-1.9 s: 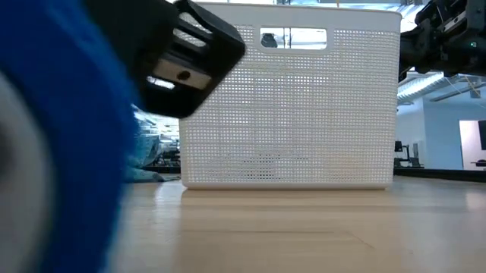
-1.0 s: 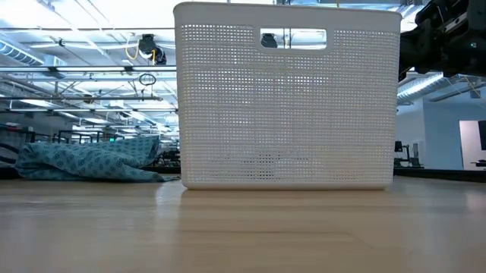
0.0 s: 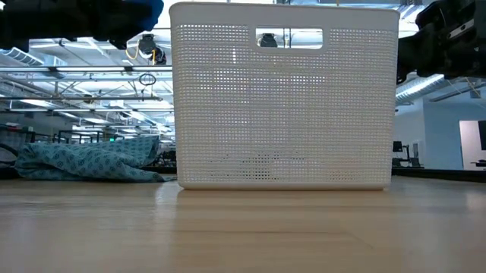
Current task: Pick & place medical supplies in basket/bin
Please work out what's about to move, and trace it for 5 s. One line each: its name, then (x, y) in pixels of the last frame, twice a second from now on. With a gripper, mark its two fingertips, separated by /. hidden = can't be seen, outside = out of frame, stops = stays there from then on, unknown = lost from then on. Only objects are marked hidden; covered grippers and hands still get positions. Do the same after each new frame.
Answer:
blue bandage roll: (143, 10) (156, 2) (234, 18) (285, 57) (291, 121) (290, 145) (288, 150) (288, 159) stops
robot's left gripper: (157, 17)/(152, 9) (166, 7)/outside (243, 12)/(245, 7) (299, 70)/(300, 62) (297, 137)/(299, 132) (291, 156)/(293, 152) (289, 155)/(293, 146) (277, 48)/(271, 34) (209, 15)/(209, 15) (174, 40)/(174, 40) (140, 40)/(140, 40)
robot's right gripper: (373, 59)/(373, 59) (370, 49)/(370, 49) (368, 55)/(368, 55) (368, 56)/(368, 56) (368, 57)/(368, 57) (368, 56)/(368, 56) (368, 56)/(368, 56) (369, 53)/(369, 53) stops

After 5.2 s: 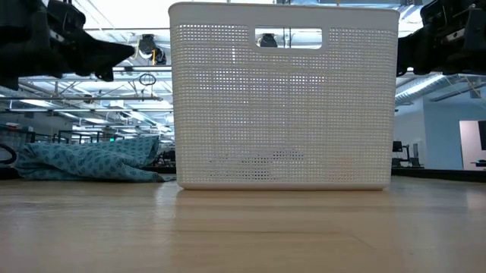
robot's left gripper: (134, 48)/(134, 48) (137, 66)/(137, 66) (130, 58)/(130, 58) (130, 66)/(130, 66) stops

